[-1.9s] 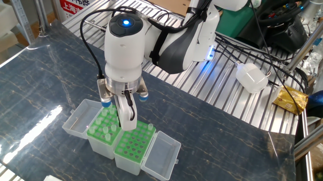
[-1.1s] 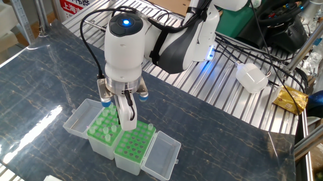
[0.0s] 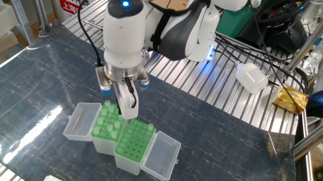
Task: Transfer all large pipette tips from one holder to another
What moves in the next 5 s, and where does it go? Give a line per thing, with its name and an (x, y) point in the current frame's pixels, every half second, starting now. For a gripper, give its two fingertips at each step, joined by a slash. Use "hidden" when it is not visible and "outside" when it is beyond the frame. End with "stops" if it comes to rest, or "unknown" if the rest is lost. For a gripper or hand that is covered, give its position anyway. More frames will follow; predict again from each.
clear pipette tip: (121, 120) (121, 116) (122, 113) (122, 110) (122, 107) (125, 105) (131, 106) (138, 109) (142, 114) (144, 120) (144, 124)
gripper: (121, 111)/(122, 112) (123, 108)/(123, 110) (123, 106)/(124, 108) (124, 101)/(125, 102) (122, 96)/(123, 98) (123, 94)/(123, 96) (128, 93)/(129, 94) (136, 96)/(136, 97) (141, 102)/(141, 103) (143, 107)/(143, 109) (143, 112)/(143, 114)

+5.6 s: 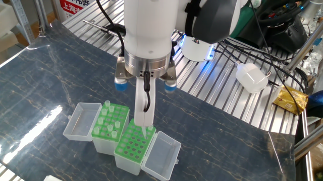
clear pipette tip: (144, 129) (144, 130) (145, 131) (145, 134) (145, 135) (146, 136) (146, 137) (146, 138) (146, 143) stops
gripper: (143, 116)/(143, 118) (143, 117)/(143, 119) (144, 118)/(144, 119) (144, 119)/(144, 121) (144, 119)/(144, 121) (143, 120)/(143, 122) (144, 120)/(144, 122) (144, 120)/(144, 122) (144, 120)/(144, 122) (144, 118)/(145, 124) (135, 112)/(138, 136)

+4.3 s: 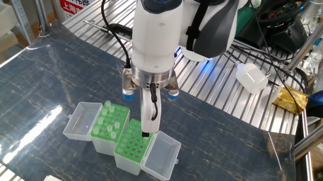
gripper: (144, 120)/(144, 122) (139, 111)/(142, 136) (130, 113)/(134, 137) (123, 113)/(129, 136) (114, 114)/(123, 136) (113, 115)/(123, 136) (113, 117)/(124, 138) stops

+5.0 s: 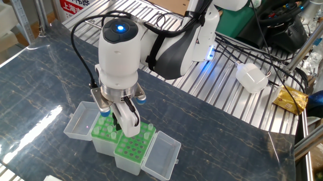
clear pipette tip: (119, 133) (119, 133) (120, 130) (120, 126) (120, 126) (120, 123) (119, 120) (118, 117) (120, 114) (121, 112) (121, 109)
gripper: (113, 117)/(124, 138) (118, 126)/(119, 128) (119, 123)/(120, 125) (119, 119)/(119, 120) (119, 119)/(119, 120) (120, 116)/(121, 117) (118, 112)/(119, 113) (119, 108)/(119, 109) (120, 104)/(121, 105) (120, 102)/(121, 103) (120, 98)/(120, 99)

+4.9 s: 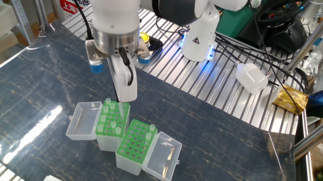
clear pipette tip: (121, 109) (122, 108) (129, 111) (133, 117) (136, 125) (137, 131) (139, 136) (140, 139) (140, 140) (142, 140) (144, 141)
gripper: (120, 98)/(120, 100) (120, 97)/(121, 98) (125, 99)/(126, 100) (130, 104)/(131, 105) (132, 110)/(132, 111) (135, 119)/(135, 120) (137, 123)/(136, 125) (137, 125)/(137, 127) (138, 128)/(138, 130) (139, 128)/(139, 130) (140, 129)/(140, 130)

